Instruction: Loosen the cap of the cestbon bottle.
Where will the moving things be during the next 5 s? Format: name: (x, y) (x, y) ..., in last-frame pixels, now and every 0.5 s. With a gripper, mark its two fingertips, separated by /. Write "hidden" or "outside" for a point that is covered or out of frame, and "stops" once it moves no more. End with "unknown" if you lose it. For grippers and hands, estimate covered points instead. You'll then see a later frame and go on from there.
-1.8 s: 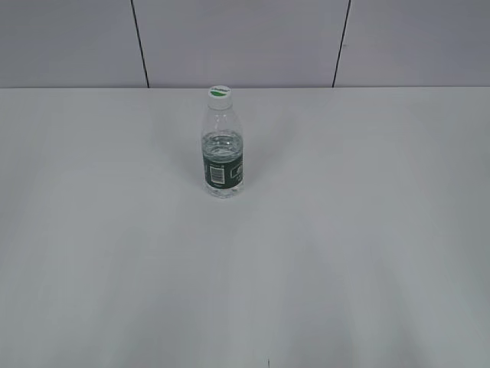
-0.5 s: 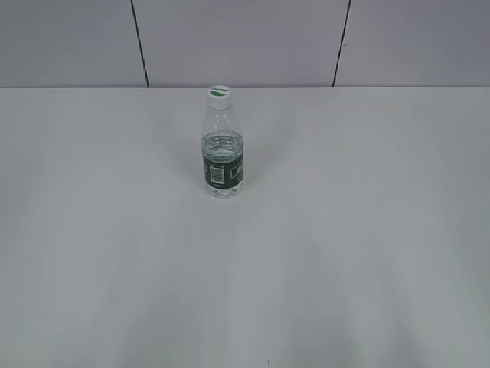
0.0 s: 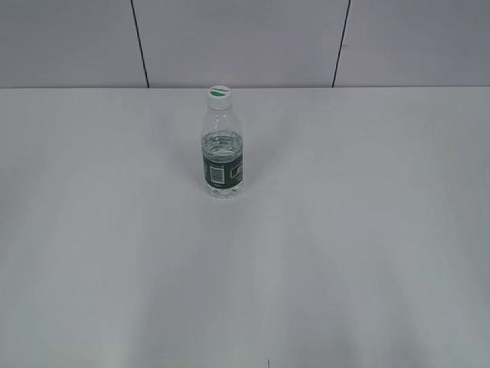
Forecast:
robot's left gripper: outside outside outside (49, 88)/(77, 95) (137, 118)/(153, 128) (166, 120)/(173, 134) (172, 132)/(176, 148) (171, 130)/(176, 149) (185, 145)/(191, 170) (219, 151)/(226, 178) (243, 161)/(249, 187)

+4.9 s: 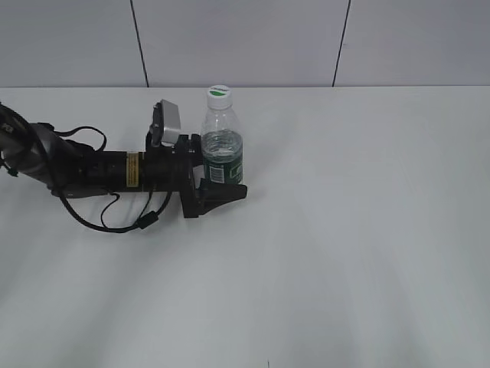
clear water bottle with green label: (222, 149) (222, 149) (223, 153) (225, 158) (225, 162) (226, 163) (230, 166) (237, 169) stops
white and green bottle cap: (220, 96) (220, 96) (221, 101) (222, 105) (223, 108) (224, 109) (229, 112) (236, 116) stops
robot's left gripper: (240, 160)/(247, 186) (243, 161)/(250, 187) (245, 167)/(249, 185) (246, 172)/(249, 191) (247, 175)/(250, 194) (248, 176)/(250, 196) (256, 182)/(257, 202) stops
robot's right gripper: outside outside outside outside outside (456, 109)/outside (389, 68)/(434, 83) (293, 64)/(335, 75) (238, 82)/(279, 90) (225, 98)/(267, 103) (224, 102)/(266, 104)

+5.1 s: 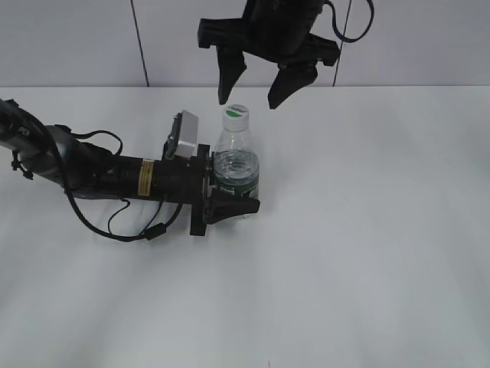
robot's right gripper: (224, 102)/(266, 104) (219, 119)/(260, 120) (221, 116)/(254, 117) (221, 119)/(245, 118) (224, 120)/(246, 117) (227, 123)/(242, 113) (227, 125)/(234, 110) (230, 126)/(230, 109) (232, 127)/(229, 109) (233, 128)/(229, 108) (227, 132)/(226, 104)

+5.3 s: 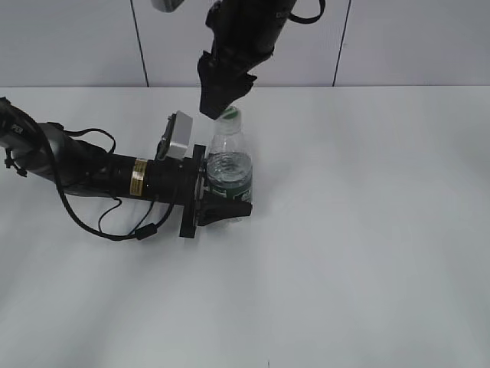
robot's right gripper: (211, 114)/(222, 89) (205, 104)/(237, 95) (206, 98)/(244, 99) (210, 112)/(247, 113) (210, 113)/(247, 114) (214, 121)/(242, 121) (216, 122)/(239, 121) (216, 125)/(232, 115) (219, 123)/(237, 115) (223, 126)/(232, 112) (227, 129)/(227, 111)

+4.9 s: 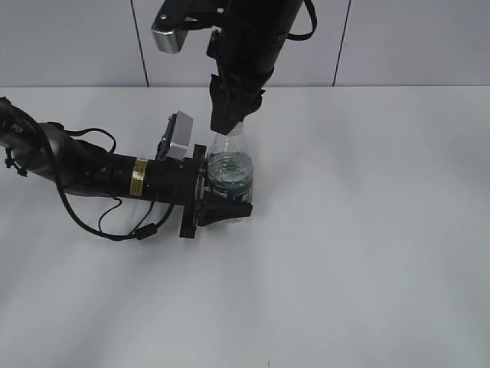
robot's right gripper: (226, 129)/(228, 111) (234, 130)/(227, 112) (235, 131)/(227, 113) (234, 132)/(226, 112) (237, 135)/(227, 109) (228, 124)/(231, 95) (214, 111)/(241, 94) (209, 103)/(247, 102) (210, 101)/(250, 105) stops

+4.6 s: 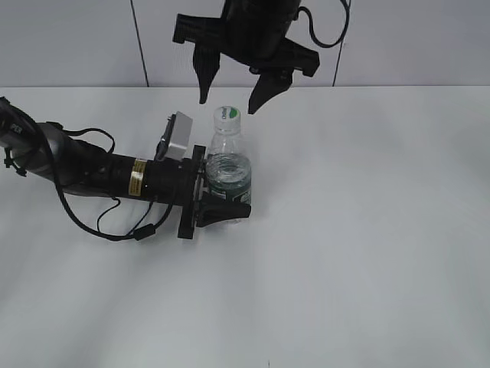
white and green bottle cap: (227, 117) (227, 117) (227, 117) (227, 117) (224, 118) (223, 118) (224, 117) (225, 117) (225, 116) (223, 99) (274, 73)
robot's right gripper: (205, 101)/(246, 109) (208, 103)/(249, 109) (204, 118)/(240, 122) (210, 120)/(237, 122) (209, 125)/(231, 120) (213, 129)/(225, 116) (223, 129)/(224, 111) (225, 128)/(221, 110) (225, 126)/(221, 107) (220, 105)/(216, 86) (251, 88)/(255, 70)

